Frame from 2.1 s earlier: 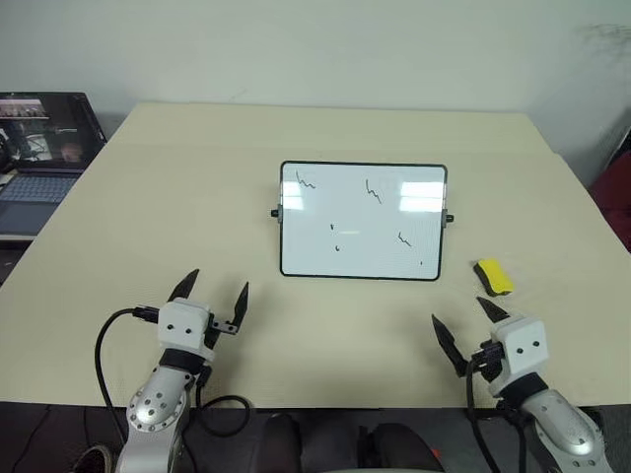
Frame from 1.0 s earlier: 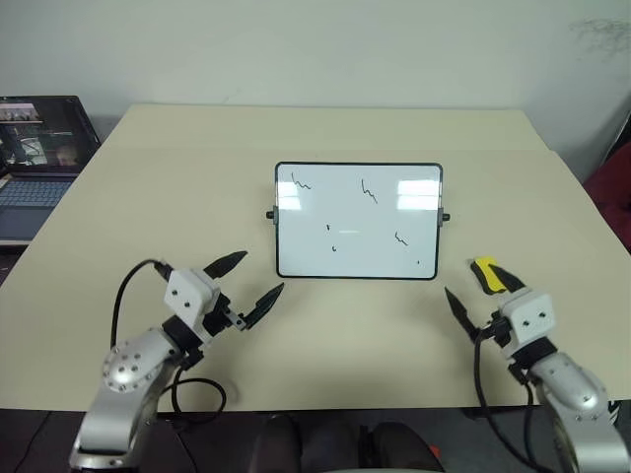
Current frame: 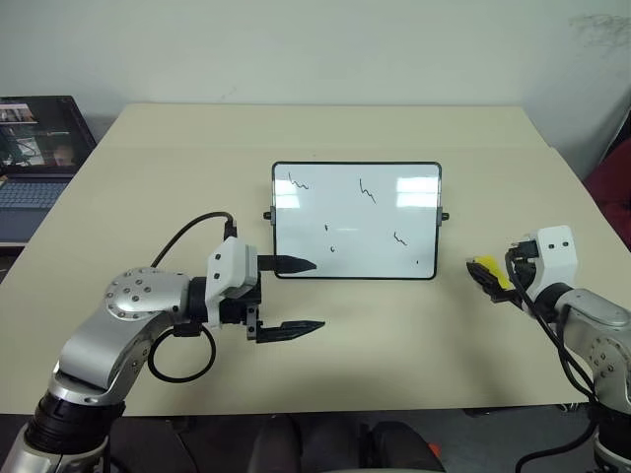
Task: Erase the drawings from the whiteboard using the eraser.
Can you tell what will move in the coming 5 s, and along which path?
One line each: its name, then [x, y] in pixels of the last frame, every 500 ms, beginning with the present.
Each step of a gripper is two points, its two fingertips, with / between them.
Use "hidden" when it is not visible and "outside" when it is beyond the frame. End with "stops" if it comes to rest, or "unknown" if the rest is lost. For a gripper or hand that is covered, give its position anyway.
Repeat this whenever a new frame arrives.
yellow and black eraser: [491, 275] [491, 275] [491, 275] [491, 275] [491, 275] [492, 274] [489, 271] [473, 264] [444, 250] [381, 200] [318, 171]
left gripper: [317, 267]/[325, 323] [319, 264]/[327, 320] [322, 265]/[330, 320] [323, 270]/[331, 325] [321, 274]/[329, 329] [320, 275]/[328, 330] [311, 268]/[323, 321] [276, 229]/[303, 269] [248, 201]/[287, 231] [235, 198]/[274, 227] [234, 203]/[271, 231]
right gripper: [466, 262]/[513, 245] [467, 263]/[509, 244] [468, 264]/[507, 244] [469, 267]/[509, 246] [470, 264]/[510, 245] [472, 263]/[502, 252] [471, 260]/[493, 256] [456, 252]/[478, 246] [425, 239]/[447, 231] [358, 193]/[381, 179] [301, 171]/[322, 158]

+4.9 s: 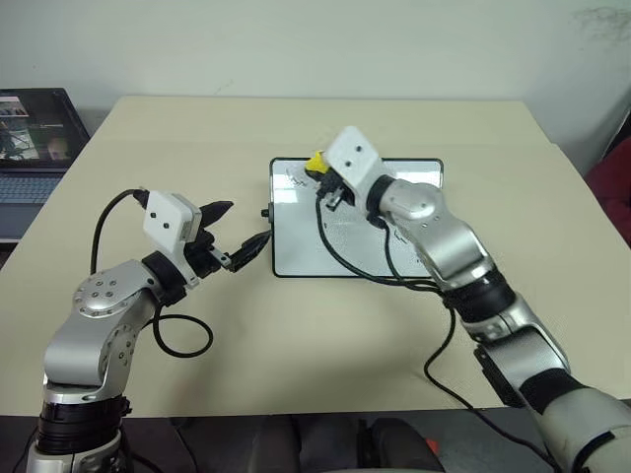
yellow and black eraser: [323, 170] [299, 175] [294, 188] [296, 193] [300, 191] [303, 190] [311, 186] [315, 184] [380, 204] [389, 220] [363, 214]
left gripper: [234, 203]/[271, 231] [235, 205]/[272, 234] [242, 208]/[277, 238] [248, 212]/[282, 241] [250, 214]/[285, 244] [253, 215]/[287, 246] [254, 216]/[289, 246] [257, 217]/[291, 247] [247, 226]/[281, 254] [242, 226]/[277, 257] [243, 230]/[276, 263]
right gripper: [306, 170]/[326, 157] [284, 175]/[303, 162] [280, 187]/[299, 173] [282, 193]/[301, 178] [285, 192]/[304, 177] [288, 190]/[307, 176] [296, 188]/[315, 172] [299, 185]/[319, 170] [359, 198]/[380, 184] [367, 212]/[388, 199] [343, 209]/[363, 197]

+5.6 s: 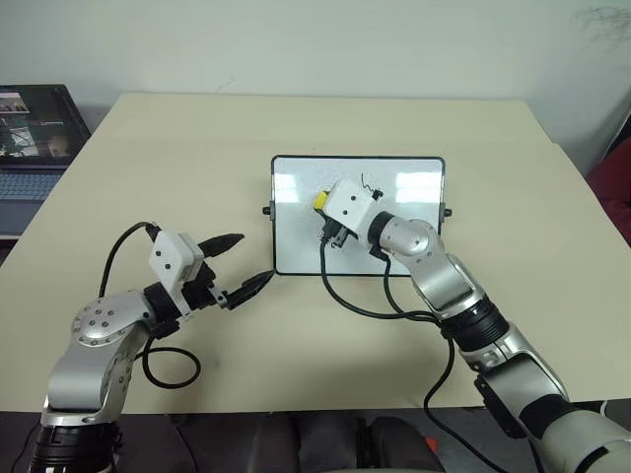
yellow and black eraser: [331, 208] [332, 250] [311, 201] [302, 202] [308, 206] [340, 214] [417, 266] [418, 229] [392, 177] [362, 186] [365, 173]
left gripper: [245, 236]/[275, 270] [247, 236]/[277, 270] [232, 239]/[263, 268] [233, 246]/[264, 275] [243, 244]/[272, 275] [253, 233]/[282, 265] [266, 213]/[298, 247] [273, 208]/[304, 242] [282, 208]/[313, 244] stops
right gripper: [315, 207]/[333, 193] [315, 250]/[331, 236] [291, 201]/[312, 184] [286, 203]/[304, 188] [290, 206]/[310, 190] [319, 212]/[340, 196] [394, 256]/[415, 247] [396, 219]/[419, 210] [374, 173]/[394, 161] [345, 184]/[364, 171] [346, 171]/[367, 157]

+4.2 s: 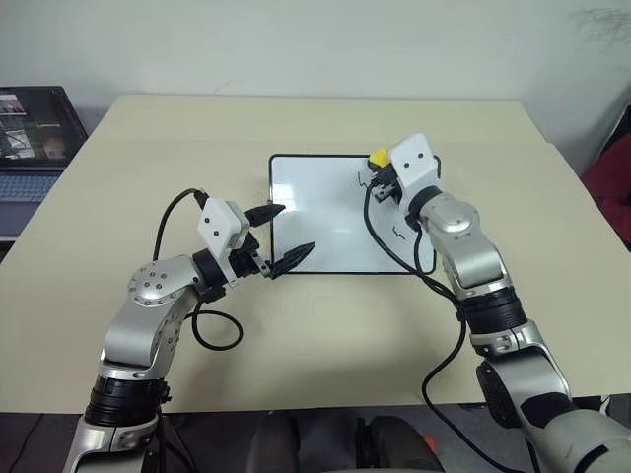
yellow and black eraser: [385, 166] [347, 200] [377, 156] [355, 194] [365, 209] [418, 249] [448, 282] [432, 258] [417, 223] [417, 223] [421, 244]
left gripper: [286, 207]/[315, 242] [287, 209]/[317, 243] [286, 210]/[315, 245] [287, 210]/[317, 245] [284, 211]/[315, 244] [276, 221]/[309, 251] [272, 229]/[307, 257] [280, 231]/[313, 260] [299, 238]/[325, 275] [310, 246]/[331, 288] [312, 252]/[331, 295]
right gripper: [368, 163]/[388, 151] [329, 198]/[348, 185] [358, 153]/[380, 139] [337, 192]/[357, 178] [343, 204]/[365, 191] [396, 240]/[418, 230] [427, 271]/[450, 264] [411, 247]/[434, 239] [398, 214]/[419, 205] [399, 215]/[419, 206] [404, 238]/[422, 228]

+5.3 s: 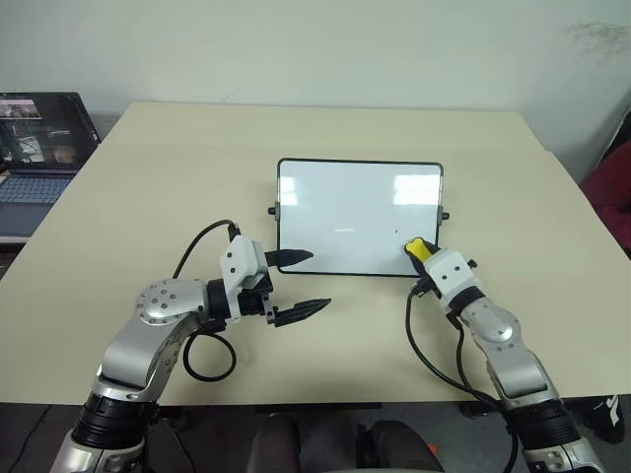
yellow and black eraser: [423, 256] [405, 206] [397, 209] [383, 246] [411, 210] [412, 232] [406, 251] [386, 244] [399, 209] [372, 240] [450, 224]
right gripper: [406, 251]/[424, 240] [385, 198]/[407, 188] [379, 203]/[398, 193] [366, 242]/[383, 231] [395, 203]/[414, 194] [396, 225]/[415, 216] [390, 244]/[408, 235] [369, 239]/[386, 229] [382, 204]/[401, 194] [354, 235]/[372, 224] [434, 216]/[456, 208]

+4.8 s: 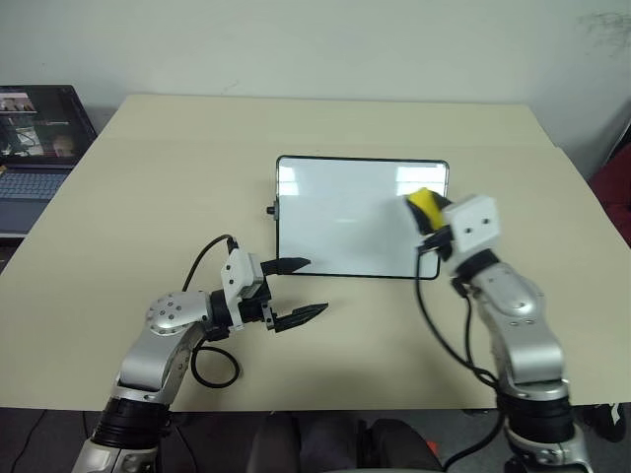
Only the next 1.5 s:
yellow and black eraser: [426, 210] [487, 244] [488, 258] [488, 264]
left gripper: [311, 261]/[328, 305] [317, 263]/[334, 305] [310, 262]/[331, 302] [289, 247]/[315, 283]
right gripper: [407, 200]/[431, 191] [473, 240]/[495, 234] [462, 244]/[503, 232] [449, 242]/[499, 227]

